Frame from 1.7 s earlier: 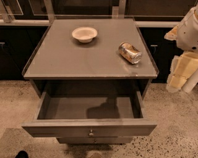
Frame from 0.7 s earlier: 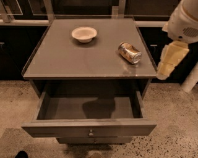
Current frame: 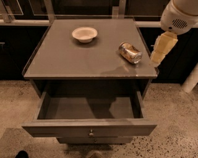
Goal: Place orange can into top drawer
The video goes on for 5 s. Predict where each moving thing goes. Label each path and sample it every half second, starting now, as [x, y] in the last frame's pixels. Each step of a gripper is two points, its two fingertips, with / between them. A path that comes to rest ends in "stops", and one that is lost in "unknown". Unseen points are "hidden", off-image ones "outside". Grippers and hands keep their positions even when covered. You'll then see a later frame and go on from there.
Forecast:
robot gripper with yellow fingers: [153, 64]/[162, 25] [148, 57]/[160, 25] [143, 49]/[158, 25] [135, 43]/[152, 25] [123, 47]/[141, 29] [117, 54]/[133, 35] [118, 59]/[133, 40] [121, 61]/[132, 44] [123, 58]/[130, 49] [124, 58]/[130, 49] [124, 57]/[130, 49]

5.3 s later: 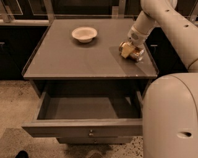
orange can: [132, 52] [142, 49] [153, 42] [153, 59] [144, 74] [130, 87] [116, 99] [119, 99] [122, 99] [125, 99] [126, 101]
robot gripper with yellow fingers: [125, 57]/[131, 49] [131, 53]/[138, 45] [138, 44]/[144, 36] [137, 60]/[143, 51] [128, 74]/[134, 65] [115, 87]/[122, 79] [102, 100]/[110, 93] [106, 99]/[113, 92] [110, 98]/[117, 92] [113, 97]/[120, 92] [116, 99]/[122, 94]

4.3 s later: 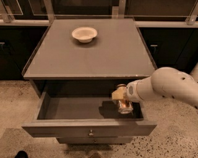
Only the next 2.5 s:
orange can: [124, 99] [126, 101] [128, 102] [127, 104] [121, 105] [115, 107]
robot gripper with yellow fingers: [113, 97]/[119, 91] [115, 98]/[121, 93] [118, 100]/[123, 95] [118, 100]/[124, 95] [114, 99]/[123, 94] [110, 98]/[122, 93]

